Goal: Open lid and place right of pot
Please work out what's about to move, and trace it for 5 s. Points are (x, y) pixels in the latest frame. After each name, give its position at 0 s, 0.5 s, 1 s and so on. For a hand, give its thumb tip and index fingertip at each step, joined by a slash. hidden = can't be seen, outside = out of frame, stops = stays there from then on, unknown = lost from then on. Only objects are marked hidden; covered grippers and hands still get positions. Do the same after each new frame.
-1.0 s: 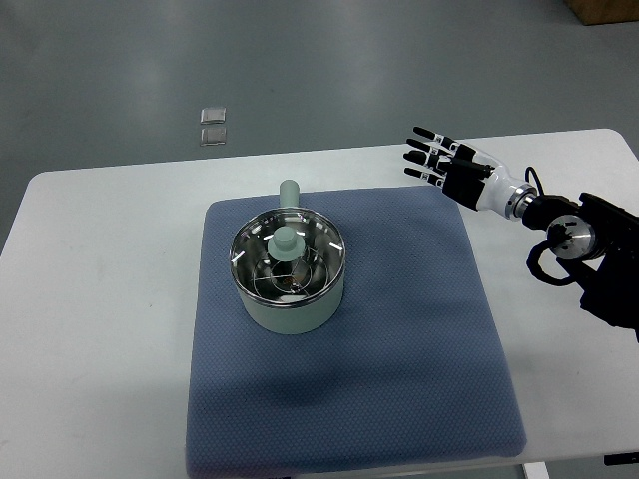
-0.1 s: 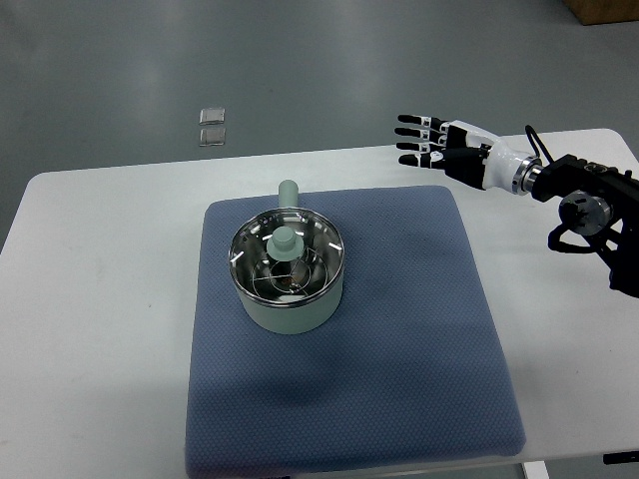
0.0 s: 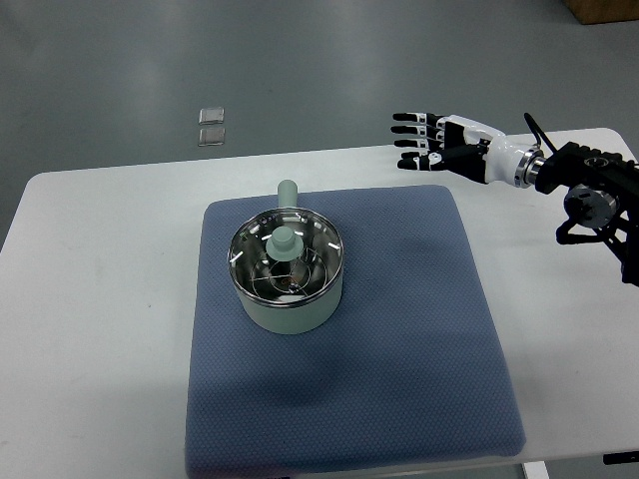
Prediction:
glass lid with green knob: (287, 255) (287, 255) (287, 255) (287, 255) (287, 255) (287, 255) (287, 255) (287, 255) (289, 255) (289, 254) (322, 239)
white and black robot hand: (417, 165)/(398, 164) (404, 193)/(400, 155) (362, 210)/(313, 149) (337, 231)/(273, 184) (320, 243)/(242, 212) (317, 246)/(255, 225) (305, 247)/(260, 234) (303, 248)/(261, 237) (298, 245)/(270, 240) (296, 242)/(267, 239) (331, 227)/(304, 222)

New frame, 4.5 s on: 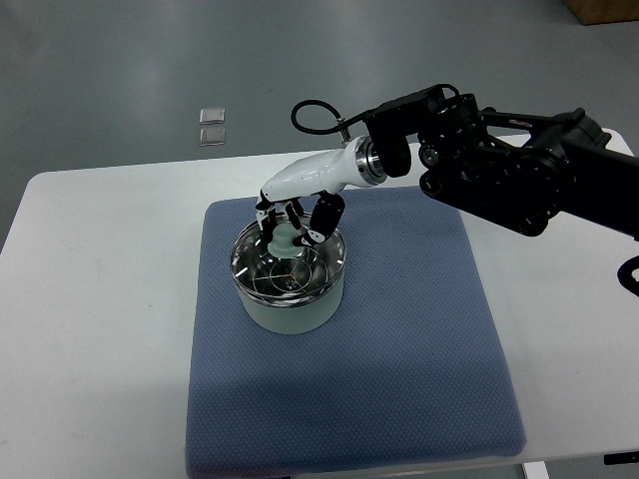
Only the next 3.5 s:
glass lid with green knob: (289, 254) (322, 239) (355, 225) (388, 210) (407, 227) (397, 246) (392, 253) (392, 253)
white and black robot hand: (296, 242)/(267, 239) (331, 228)/(304, 222) (366, 213)/(341, 205) (401, 198)/(377, 188) (418, 218)/(396, 207) (408, 231)/(376, 182) (405, 221)/(372, 175) (407, 196)/(379, 179)

